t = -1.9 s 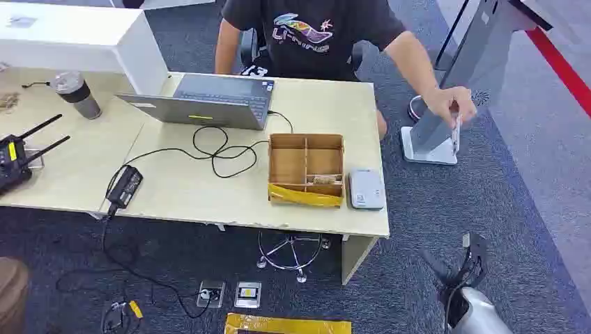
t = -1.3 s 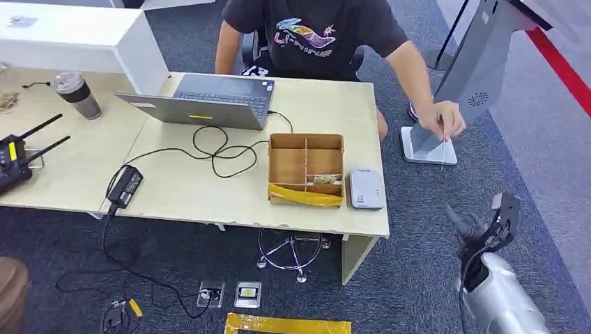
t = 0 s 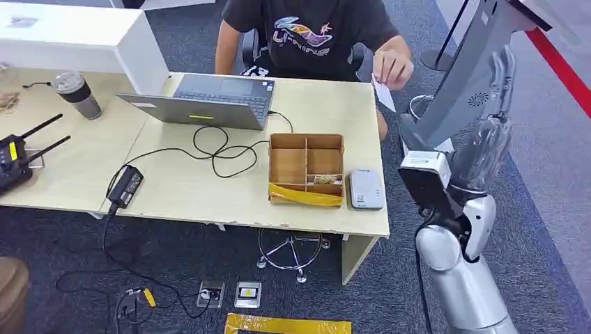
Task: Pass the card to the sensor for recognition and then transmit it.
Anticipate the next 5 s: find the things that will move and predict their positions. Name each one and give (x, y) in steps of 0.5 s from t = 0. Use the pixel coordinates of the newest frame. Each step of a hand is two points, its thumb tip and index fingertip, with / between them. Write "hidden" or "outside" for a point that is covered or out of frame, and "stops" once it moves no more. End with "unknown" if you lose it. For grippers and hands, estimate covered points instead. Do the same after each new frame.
white ID card: (383, 93) (369, 100) (356, 124) (355, 134) (361, 135) (368, 135) (375, 136) (386, 147) (392, 156) (385, 168) (371, 185)
right robot hand: (404, 116)/(495, 53) (369, 122)/(430, 62) (362, 141)/(395, 75) (361, 148)/(386, 84) (363, 144)/(384, 95) (366, 137)/(383, 106) (369, 131)/(382, 117) (378, 142)/(389, 133) (383, 151)/(395, 142) (377, 164)/(389, 154) (366, 181)/(376, 172)
seated person's hand: (375, 80)/(381, 81) (360, 87)/(367, 90) (345, 110)/(352, 113) (342, 121)/(349, 125) (330, 115)/(336, 121) (316, 106)/(320, 114) (301, 97)/(304, 107) stops

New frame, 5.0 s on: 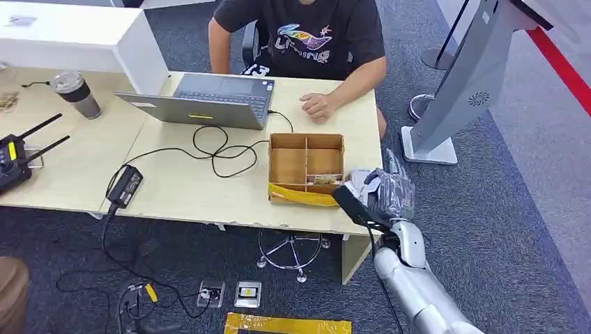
white ID card: (371, 185) (372, 189) (373, 191) (374, 195) (375, 199) (378, 199) (380, 170) (378, 120) (377, 71) (339, 60) (319, 70)
right robot hand: (366, 181)/(376, 172) (367, 185)/(376, 176) (369, 189)/(378, 180) (371, 194)/(380, 184) (372, 198)/(380, 188) (375, 198)/(384, 188) (374, 168)/(385, 157) (369, 118)/(382, 106) (365, 68)/(380, 55) (330, 59)/(339, 43) (312, 71)/(317, 53)
left robot hand: (161, 319)/(184, 328) (162, 316)/(185, 326) (163, 314)/(187, 324) (164, 312)/(189, 322) (165, 311)/(190, 321) (168, 310)/(193, 321) (169, 310)/(194, 321) (169, 311)/(194, 322) (169, 312)/(194, 323) (172, 313)/(196, 323) (177, 315)/(201, 325)
seated person's hand: (300, 99)/(303, 109) (300, 99)/(302, 109) (301, 104)/(305, 112) (304, 110)/(308, 117) (303, 111)/(307, 117) (303, 112)/(307, 118) (311, 104)/(315, 114) (323, 91)/(327, 106) (336, 77)/(338, 98) (309, 67)/(320, 88) (301, 70)/(314, 87)

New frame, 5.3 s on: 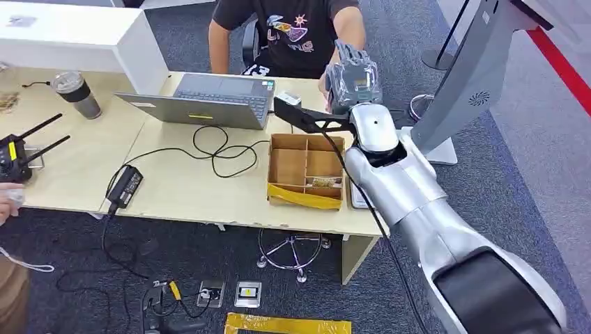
white ID card: (330, 85) (344, 95) hidden (356, 106) stops
right robot hand: (325, 87)/(329, 69) (337, 107)/(344, 54) (332, 95)/(344, 28) (342, 111)/(374, 49) (315, 173)/(337, 96) (285, 215)/(290, 136) (274, 220)/(267, 156) (287, 207)/(282, 150) (307, 193)/(307, 139) (332, 186)/(344, 136) (344, 181)/(353, 140)
left robot hand: (181, 316)/(206, 326) (179, 320)/(201, 329) (180, 320)/(203, 329) outside outside outside (163, 315)/(187, 324) (168, 309)/(193, 320) (172, 301)/(199, 314) (176, 295)/(204, 310) (176, 293)/(205, 309)
seated person's hand: (320, 85)/(329, 97) (333, 94)/(339, 102) (356, 89)/(364, 98) (355, 91)/(367, 100) (352, 94)/(371, 104) stops

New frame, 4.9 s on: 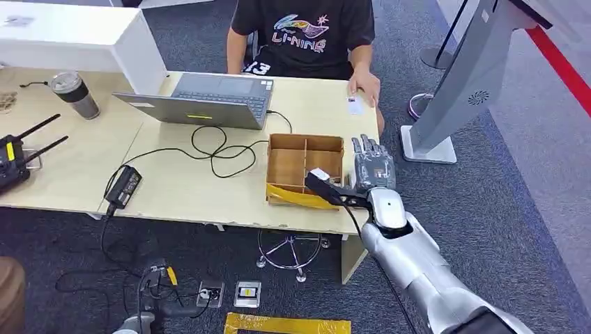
yellow patterned card: (324, 180) (324, 180) (324, 180) (324, 180) (324, 180) (323, 181) (321, 184) (321, 178) (320, 145) (312, 58) hidden
right robot hand: (345, 181)/(355, 139) (339, 183)/(346, 141) (333, 185)/(338, 142) (328, 186)/(330, 147) (323, 188)/(324, 153) (319, 189)/(320, 160) (320, 189)/(322, 171) (320, 184)/(323, 169) (320, 152)/(323, 136) (312, 46)/(321, 35) (292, 17)/(303, 11)

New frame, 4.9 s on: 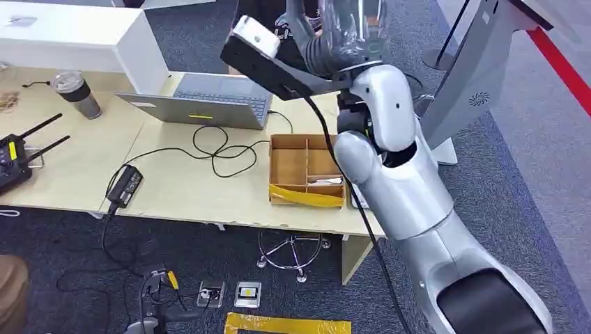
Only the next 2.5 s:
yellow patterned card: hidden (298, 94) (308, 95) (325, 108) (319, 127) (317, 130)
right robot hand: (292, 3)/(306, 0) (291, 72)/(292, 53) (300, 100)/(296, 74) (313, 108)/(315, 55) (342, 105)/(346, 43) (385, 106)/(404, 45)
left robot hand: (177, 299)/(206, 313) (185, 299)/(213, 314) (188, 301)/(215, 315) (184, 305)/(211, 318) (179, 311)/(205, 321) outside
seated person's hand: outside (299, 88)/(307, 96) (307, 89)/(316, 98) (323, 102)/(333, 112) (326, 122)/(333, 135) (327, 129)/(332, 140)

